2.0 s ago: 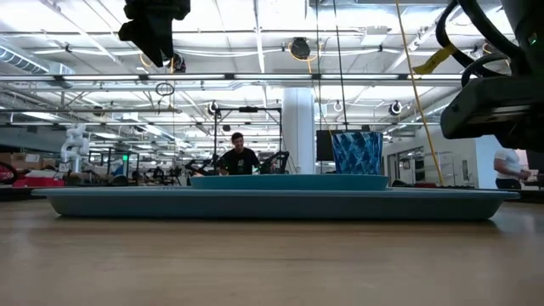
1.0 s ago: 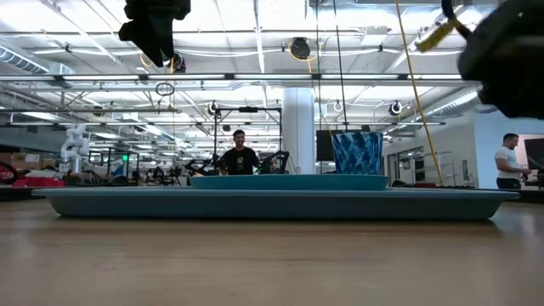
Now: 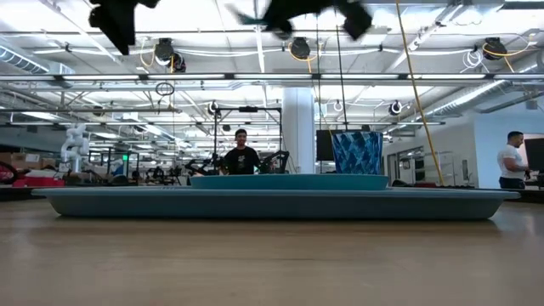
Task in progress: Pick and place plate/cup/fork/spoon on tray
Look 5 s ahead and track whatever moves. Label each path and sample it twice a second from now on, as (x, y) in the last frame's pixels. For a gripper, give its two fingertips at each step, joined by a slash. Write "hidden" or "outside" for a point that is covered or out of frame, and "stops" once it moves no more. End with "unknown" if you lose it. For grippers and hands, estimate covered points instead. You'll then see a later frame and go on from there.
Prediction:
teal plastic fork: (248, 18) (167, 81) (169, 134) (169, 162) (158, 151) (150, 151) (150, 168) (153, 172) hidden hidden hidden
robot's left gripper: (129, 57)/(134, 48) (104, 40)/(109, 28) (93, 33)/(104, 18) (80, 20)/(93, 2) (81, 20)/(92, 1) (81, 20)/(92, 1) (80, 19)/(91, 0) (77, 18)/outside (77, 18)/outside (77, 18)/outside (85, 22)/(83, 2)
robot's right gripper: (268, 21)/(268, 21) (196, 71)/(196, 71) (194, 124)/(194, 124) (191, 140)/(191, 140) (186, 137)/(186, 137) (190, 128)/(190, 128) (179, 148)/(179, 148) (179, 151)/(180, 151) (177, 148)/(183, 154) (174, 146)/(184, 156) (186, 37)/(194, 50)

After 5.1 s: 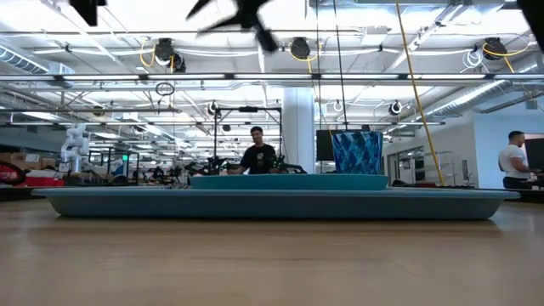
robot's left gripper: (93, 26)/(86, 7) (129, 97)/(117, 89) (139, 132)/(125, 132) (140, 138)/(155, 130) (145, 157)/(171, 149) (148, 164)/(175, 156) (160, 141)/(173, 140) (161, 167)/(164, 167) (167, 172)/(169, 172) (163, 173)/(173, 174) (161, 181)/(171, 182)
robot's right gripper: (201, 6)/(209, 19) outside outside outside outside outside outside outside outside outside outside

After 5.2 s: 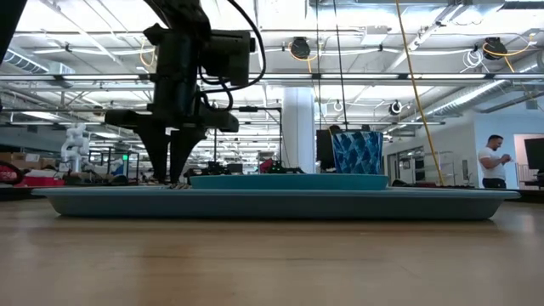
robot's left gripper: (162, 181)/(173, 182) (159, 188)/(170, 189) (158, 196)/(168, 197) (162, 202)/(173, 203) (163, 202)/(174, 203) (165, 202)/(176, 203) (170, 201)/(181, 201) (169, 200)/(180, 201) (174, 199)/(175, 199) (176, 199)/(177, 199) (188, 198)/(189, 198)

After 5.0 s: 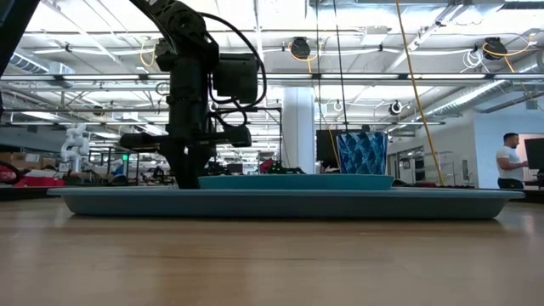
robot's left gripper: (188, 198)/(189, 198) (189, 198)/(191, 198) (186, 198)/(188, 198) (184, 198)/(190, 198) (184, 197)/(190, 197) (209, 145)/(214, 144) (197, 145)/(201, 145) (199, 122)/(202, 121) (167, 123)/(170, 123) (147, 131)/(149, 131) (157, 105)/(160, 104)
robot's right gripper: outside outside outside outside outside outside outside outside (420, 10)/(425, 16) (453, 22)/(461, 28) (511, 67)/(524, 70)

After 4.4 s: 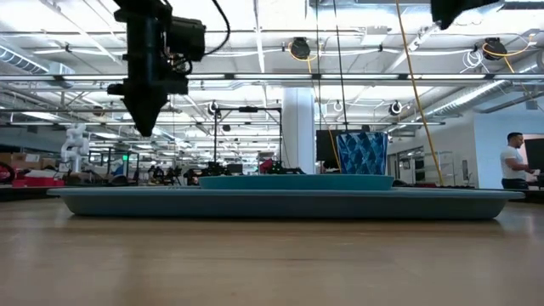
robot's left gripper: (145, 138)/(148, 138) (159, 105)/(161, 104) (157, 105)/(159, 104) (157, 105)/(160, 104) (157, 104)/(160, 103) (143, 114)/(146, 114) (148, 145)/(151, 144) (161, 150)/(172, 148) (173, 174)/(189, 172) (180, 183)/(196, 182) (183, 188)/(199, 188)
robot's right gripper: (440, 21)/(447, 27) (505, 53)/(518, 57) outside outside outside outside (492, 69)/(506, 78) (499, 70)/(513, 78) (507, 58)/(522, 67) (503, 48)/(517, 58) (503, 48)/(516, 59)

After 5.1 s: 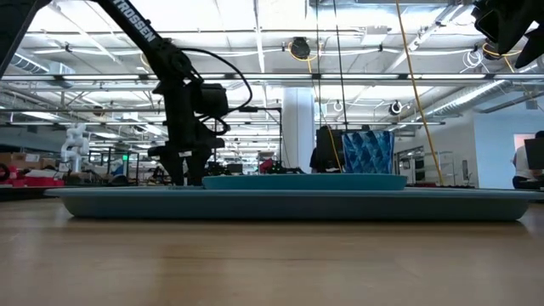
light blue tray: (296, 204) (297, 204) (298, 205) (298, 205) (298, 205) (298, 205) (298, 205) (287, 205) (280, 205) stops
teal plate: (304, 184) (306, 184) (307, 184) (308, 184) (308, 184) (308, 184) (308, 184) (299, 184) (292, 184) stops
robot's left gripper: (183, 189)/(199, 188) (166, 189)/(180, 191) (164, 147)/(179, 145) (168, 97)/(186, 87) (166, 82)/(183, 68) (150, 88)/(167, 77) (138, 92)/(155, 83) (135, 89)/(151, 81) (125, 92)/(142, 85) (115, 91)/(129, 85) (186, 24)/(188, 12)
robot's right gripper: (503, 48)/(516, 59) (503, 49)/(516, 59) (521, 84)/(537, 89) (502, 126)/(515, 129) (506, 151)/(512, 151) (490, 158)/(490, 158) (487, 185)/(487, 185) (474, 186)/(474, 186) (489, 176)/(489, 176) (473, 124)/(473, 124) outside

